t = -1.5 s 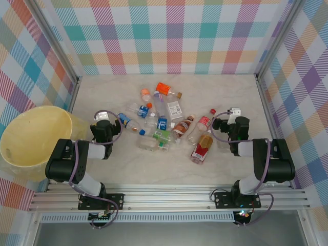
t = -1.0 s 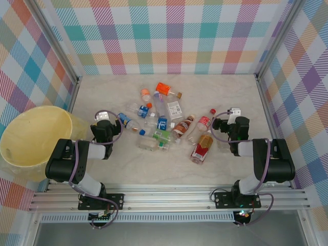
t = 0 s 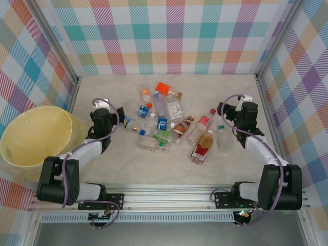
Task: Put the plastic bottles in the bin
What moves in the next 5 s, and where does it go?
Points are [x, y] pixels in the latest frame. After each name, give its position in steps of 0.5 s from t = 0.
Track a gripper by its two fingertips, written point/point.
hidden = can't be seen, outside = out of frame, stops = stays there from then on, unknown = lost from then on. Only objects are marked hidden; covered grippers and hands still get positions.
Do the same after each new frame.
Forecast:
clear bottle with green neck label: [223, 137] [223, 137] [223, 137] [226, 135] [228, 130] [227, 118] [185, 104] [163, 110] [157, 113] [152, 113] hidden
robot's left gripper: [100, 111]/[118, 108] [113, 115]/[128, 106] [117, 119]/[130, 109] [122, 120]/[136, 112] [121, 120]/[136, 112] [128, 115]/[142, 109] [160, 101]/[172, 98] [161, 100]/[170, 98] [160, 97]/[166, 95] [124, 83]/[132, 81] [42, 82]/[53, 76]
robot's right gripper: [222, 104]/[240, 108] [219, 131]/[234, 141] [217, 142]/[232, 151] [219, 142]/[232, 149] [220, 138]/[235, 145] [221, 129]/[231, 134] [179, 118]/[187, 116] [166, 125]/[172, 122] [163, 127]/[170, 122] [175, 118]/[189, 107] [184, 110]/[202, 105]

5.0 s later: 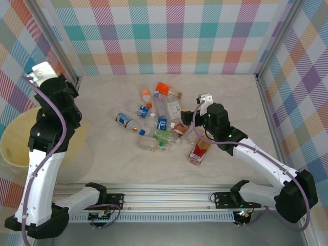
bottle with red and gold label: [200, 149] [200, 149] [200, 149] [200, 149] [200, 149] [200, 149] [201, 148] [201, 147] [201, 136] [187, 121] [168, 119]
yellow bin: [45, 143] [49, 141] [53, 139] stops
robot's left gripper: [42, 81]/[54, 76] [24, 110]/[32, 103] [41, 105]/[48, 98] [45, 109]/[52, 99] [48, 110]/[58, 96] [68, 97]/[83, 81] [126, 93]/[140, 86] [134, 94]/[148, 88] [140, 89]/[153, 87] [155, 100]/[168, 97] [154, 101]/[167, 99]
robot's right gripper: [184, 110]/[202, 105] [183, 110]/[202, 105] [184, 109]/[203, 105] [184, 109]/[202, 105] [192, 118]/[210, 118] [194, 140]/[210, 148] [190, 153]/[207, 160] [192, 155]/[206, 162] [195, 147]/[205, 151] [179, 132]/[189, 130] [163, 132]/[171, 128]

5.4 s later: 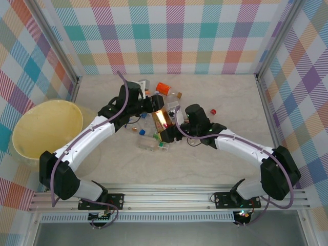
bottle with red and gold label: [162, 119] [160, 120] [154, 118] [138, 113] [107, 103] [75, 92] [43, 118] [58, 130] [61, 133] [63, 136] [66, 138]
robot's left gripper: [153, 102]/[162, 101] [155, 100]/[161, 99] [153, 98]/[158, 97] [129, 93]/[135, 91] [91, 71]/[99, 69] [50, 68]/[59, 66] [11, 101]/[18, 96] [37, 122]/[43, 117] [37, 127]/[46, 118] [38, 118]/[48, 106] [67, 103]/[81, 89]
robot's right gripper: [159, 135]/[165, 130] [157, 135]/[164, 130] [154, 133]/[163, 123] [166, 112]/[182, 102] [179, 107]/[198, 106] [180, 106]/[198, 106] [178, 102]/[197, 101] [176, 103]/[195, 102] [176, 103]/[195, 102] [175, 106]/[194, 105] [183, 111]/[202, 112]

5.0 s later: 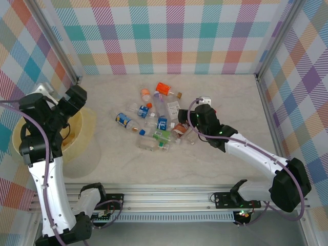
clear bottle with red label and red cap: [201, 127] [201, 127] [201, 127] [201, 126] [194, 120] [185, 112] [176, 104] [165, 108] [154, 112] [147, 114] [141, 115]
robot's left gripper: [67, 103]/[81, 89] [107, 95]/[121, 87] [129, 99]/[145, 92] [128, 101]/[144, 94] [129, 102]/[145, 95] [131, 103]/[147, 96] [143, 97]/[156, 92] [144, 93]/[156, 87] [144, 91]/[150, 88] [141, 91]/[146, 88] [129, 94]/[134, 91]
robot's right gripper: [183, 111]/[201, 112] [193, 120]/[210, 125] [191, 129]/[206, 138] [191, 132]/[204, 141] [196, 135]/[204, 140] [191, 123]/[200, 126] [173, 120]/[180, 118] [160, 124]/[166, 120] [154, 130]/[159, 125] [151, 131]/[159, 121] [163, 126]/[173, 112]

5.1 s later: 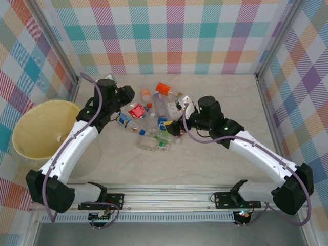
clear bottle with red label and red cap: [139, 115] [109, 101] [63, 100] hidden [71, 136] hidden [72, 136] [72, 136] hidden hidden hidden
robot's left gripper: [125, 93]/[130, 90] [87, 74]/[95, 71] [36, 71]/[48, 67] [12, 93]/[23, 89] [46, 101]/[63, 93] [100, 92]/[121, 84] [139, 96]/[159, 91] [145, 110]/[162, 103] [119, 123]/[134, 113] [115, 121]/[125, 111] [116, 124]/[124, 115]
robot's right gripper: [166, 123]/[178, 108] [177, 110]/[194, 104] [177, 111]/[195, 106] [176, 110]/[194, 106] [177, 109]/[194, 106] [188, 112]/[206, 113] [195, 115]/[213, 119] [194, 117]/[211, 117] [194, 119]/[212, 118] [194, 121]/[212, 119] [194, 122]/[212, 121]

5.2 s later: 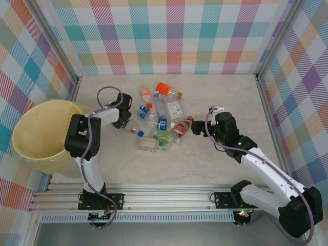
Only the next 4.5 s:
clear bottle with blue label and blue cap: [127, 122] [124, 94] [100, 77] [48, 82] [25, 112] [18, 124] [18, 127] hidden hidden hidden
robot's left gripper: [118, 123]/[123, 116] [122, 88]/[129, 84] [100, 60]/[110, 59] [28, 82]/[38, 77] [8, 119]/[16, 112] [1, 135]/[11, 121] [5, 139]/[16, 118] [45, 128]/[57, 108] [86, 103]/[98, 90] [111, 105]/[123, 94]
robot's right gripper: [195, 122]/[212, 121] [194, 122]/[212, 120] [191, 118]/[209, 117] [190, 112]/[207, 112] [190, 110]/[207, 109] [190, 109]/[207, 108] [189, 110]/[207, 109] [182, 121]/[198, 119] [161, 150]/[168, 140] [153, 152]/[158, 141]

